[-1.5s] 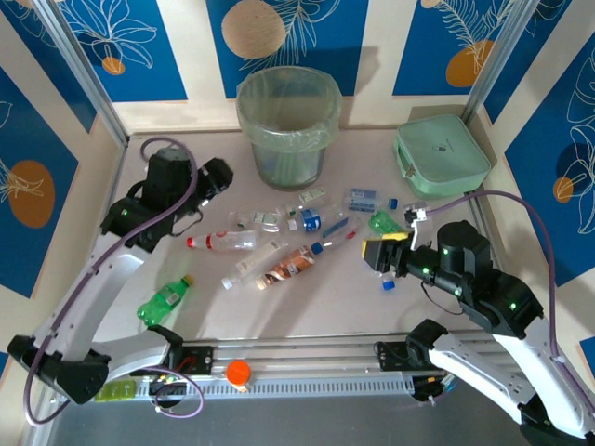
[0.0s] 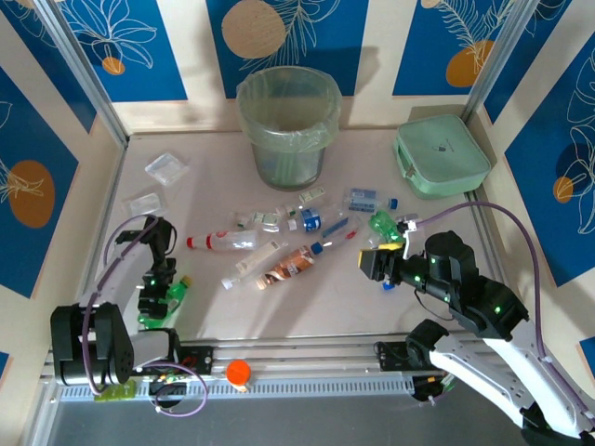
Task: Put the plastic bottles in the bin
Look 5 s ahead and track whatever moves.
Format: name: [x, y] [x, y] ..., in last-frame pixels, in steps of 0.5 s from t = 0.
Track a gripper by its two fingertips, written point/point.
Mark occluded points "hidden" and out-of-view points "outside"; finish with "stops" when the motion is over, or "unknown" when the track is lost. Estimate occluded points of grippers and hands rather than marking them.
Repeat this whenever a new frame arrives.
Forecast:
green bottle with yellow cap: [164, 301] [164, 288] [164, 274] [187, 228] [213, 174] [235, 117] [256, 76] [280, 88] [294, 96] [294, 103] [296, 128]
robot's left gripper: [158, 313]/[164, 281] [164, 300]/[170, 278] [164, 286]/[170, 270] [170, 236]/[180, 222] [224, 188]/[236, 186] [239, 131]/[250, 130] [254, 70]/[265, 68] [276, 78]/[286, 76] [289, 100]/[303, 100] [285, 100]/[304, 101] [274, 76]/[295, 77]
robot's right gripper: [361, 251]/[380, 246] [363, 252]/[382, 247] [363, 251]/[383, 247] [363, 251]/[383, 246] [361, 246]/[380, 241] [354, 235]/[374, 230] [353, 223]/[374, 219] [348, 220]/[369, 217] [341, 220]/[363, 218] [339, 217]/[361, 216] [346, 212]/[367, 210]

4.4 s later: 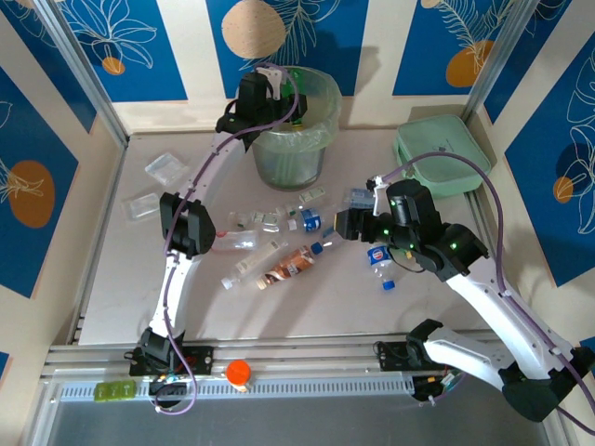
green bottle with yellow cap: [294, 98] [295, 123] [297, 142] stops
Pepsi bottle with blue cap: [378, 259] [378, 259] [378, 259] [378, 259] [378, 259] [377, 259] [374, 258] [365, 237] [347, 187] [328, 138] [315, 85]
robot's left gripper: [286, 100]/[304, 101] [277, 83]/[298, 84] [267, 94]/[292, 97] [255, 188]/[277, 196] [258, 254]/[276, 260] [258, 259]/[276, 264] [259, 257]/[276, 263] [257, 257]/[275, 263] [248, 233]/[267, 241] [214, 202]/[238, 213] [219, 205]/[244, 215]
robot's right gripper: [339, 218]/[361, 216] [344, 215]/[365, 213] [354, 215]/[376, 211] [366, 221]/[389, 221] [374, 243]/[398, 247] [370, 252]/[393, 255] [364, 255]/[384, 257] [360, 254]/[377, 255] [352, 247]/[369, 246] [324, 174]/[342, 169] [304, 67]/[321, 66]

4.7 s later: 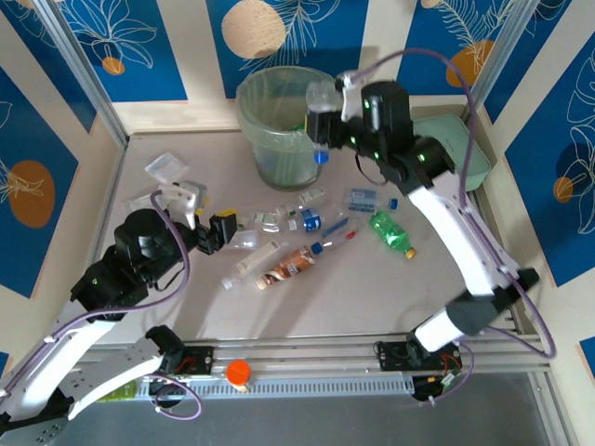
Pepsi bottle with blue cap: [321, 118] [311, 63] [301, 93] [292, 104] [294, 102] [300, 98] [292, 121] [287, 159] stops
robot's left gripper: [211, 199]/[236, 209] [223, 205]/[247, 216] [223, 205]/[247, 216] [222, 205]/[246, 215] [220, 204]/[245, 214] [219, 205]/[244, 214] [225, 211]/[249, 219] [225, 211]/[249, 219] [241, 223]/[261, 235] [270, 255]/[289, 270] [284, 262]/[301, 277]
robot's right gripper: [312, 119]/[331, 116] [301, 62]/[317, 61] [291, 92]/[307, 92] [285, 102]/[305, 102] [285, 97]/[306, 95] [296, 70]/[319, 67] [287, 100]/[307, 99] [287, 97]/[308, 96] [320, 107]/[345, 99] [346, 231]/[369, 229] [358, 249]/[378, 248]

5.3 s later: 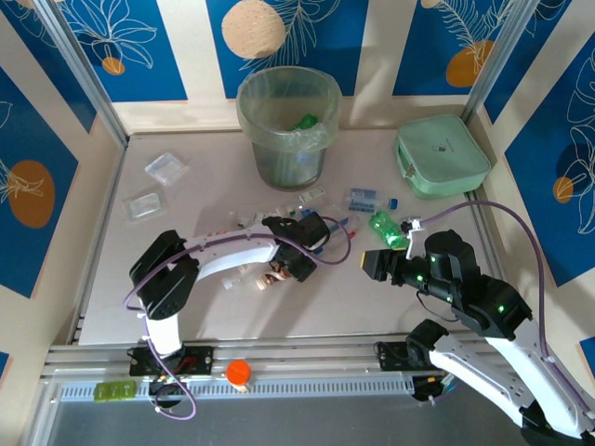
brown coffee bottle: [287, 267] [289, 266] [291, 263] [304, 234] [298, 145] [293, 113] [290, 90] [296, 99] [299, 112] [299, 121] [299, 121]
robot's left gripper: [287, 255]/[303, 271] [290, 255]/[301, 267] [292, 252]/[303, 264] [303, 221]/[316, 231] [292, 131]/[306, 134] [279, 75]/[291, 72] [282, 84]/[293, 80] [282, 85]/[299, 78] [280, 82]/[298, 76] [275, 73]/[297, 71] [255, 183]/[276, 188]
robot's right gripper: [364, 253]/[383, 251] [362, 259]/[381, 258] [367, 259]/[385, 258] [368, 233]/[388, 230] [347, 163]/[368, 162] [332, 122]/[352, 124] [330, 140]/[349, 143] [332, 140]/[351, 144] [334, 133]/[353, 137] [352, 139]/[372, 141] [352, 217]/[371, 218]

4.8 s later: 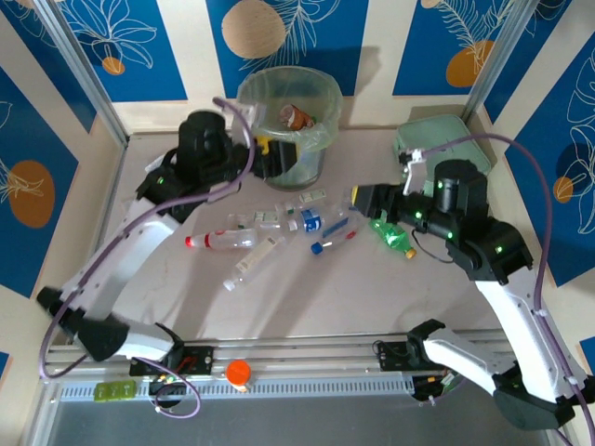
clear bottle with blue cap and red mark: [337, 233] [337, 233] [337, 233] [337, 232] [337, 231] [343, 237] [344, 233] [345, 226] [345, 201] [333, 136] [313, 88]
robot's left gripper: [275, 141]/[297, 145] [238, 236]/[259, 239] [232, 258]/[251, 256] [234, 256]/[252, 255] [234, 257]/[252, 257] [234, 258]/[252, 257] [234, 258]/[252, 258] [229, 242]/[248, 244] [222, 221]/[243, 225] [224, 213]/[246, 217] [229, 219]/[251, 224]
robot's right gripper: [355, 189]/[373, 188] [351, 232]/[370, 237] [348, 229]/[365, 243] [340, 221]/[355, 235] [338, 224]/[353, 237] [339, 230]/[356, 245] [344, 230]/[357, 240] [343, 219]/[356, 227] [338, 199]/[351, 202] [324, 121]/[336, 124] [298, 47]/[310, 51]

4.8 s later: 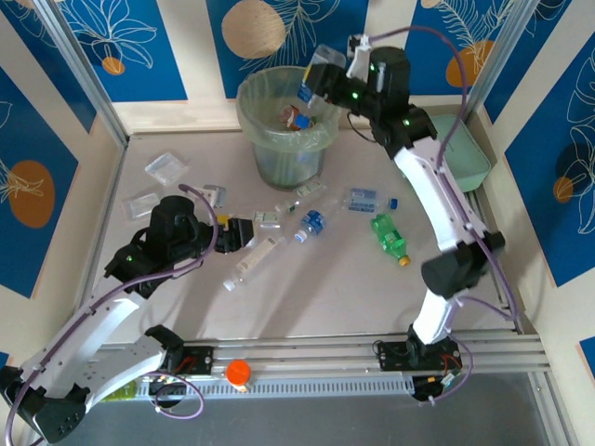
clear bottle with blue cap and red mark: [319, 85] [305, 94] [290, 103] [289, 119] [296, 140] [301, 156] stops
green bottle with yellow cap: [390, 239] hidden hidden hidden hidden [390, 239] [390, 239] [390, 239] [382, 241] [378, 242] [372, 225]
robot's left gripper: [229, 219]/[251, 222] [230, 220]/[251, 224] [230, 221]/[251, 224] [230, 221]/[251, 224] [224, 220]/[246, 225] [219, 239]/[243, 245] [245, 249]/[265, 253] [258, 246]/[275, 246] [258, 246]/[275, 247] [257, 246]/[274, 246] [245, 228]/[263, 232]
robot's right gripper: [309, 73]/[321, 77] [290, 69]/[300, 73] [273, 92]/[286, 97] [272, 92]/[290, 99] [285, 57]/[306, 58] [306, 148]/[330, 145] [364, 215]/[392, 216] [375, 226]/[405, 230] [369, 237]/[395, 240] [368, 240]/[386, 241] [364, 219]/[381, 222]

